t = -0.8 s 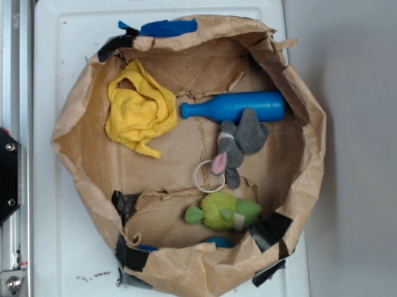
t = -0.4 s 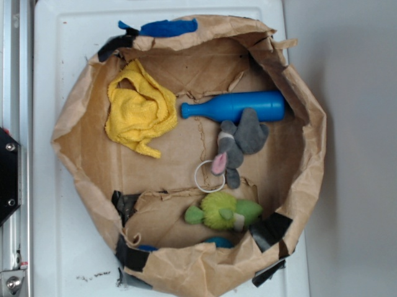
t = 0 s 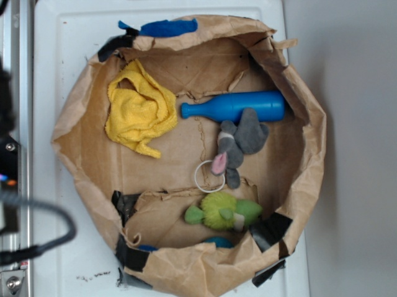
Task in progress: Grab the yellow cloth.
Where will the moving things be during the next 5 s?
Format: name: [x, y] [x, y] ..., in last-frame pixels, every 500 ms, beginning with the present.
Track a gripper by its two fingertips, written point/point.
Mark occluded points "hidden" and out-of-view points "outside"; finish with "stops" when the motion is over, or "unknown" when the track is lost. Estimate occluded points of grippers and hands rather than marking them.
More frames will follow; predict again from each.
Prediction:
robot's right gripper: [9, 115]/[9, 218] [113, 85]/[84, 174] [114, 85]/[84, 174] [180, 56]/[164, 125] [170, 67]/[152, 127] [127, 117]/[95, 177] [153, 100]/[127, 157] [156, 61]/[136, 117] [148, 66]/[128, 122] [148, 66]/[128, 122] [169, 69]/[154, 127]

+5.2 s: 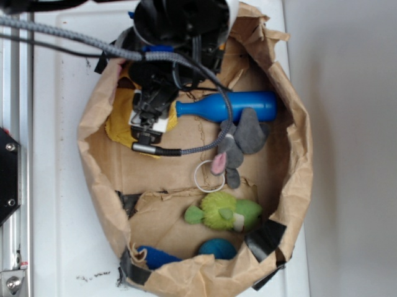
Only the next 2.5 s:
robot's right gripper: [175, 70]/[160, 129] [186, 97]/[168, 152] [185, 99]/[165, 152] [170, 92]/[151, 138] [160, 101]/[149, 128] [161, 112]/[153, 133]

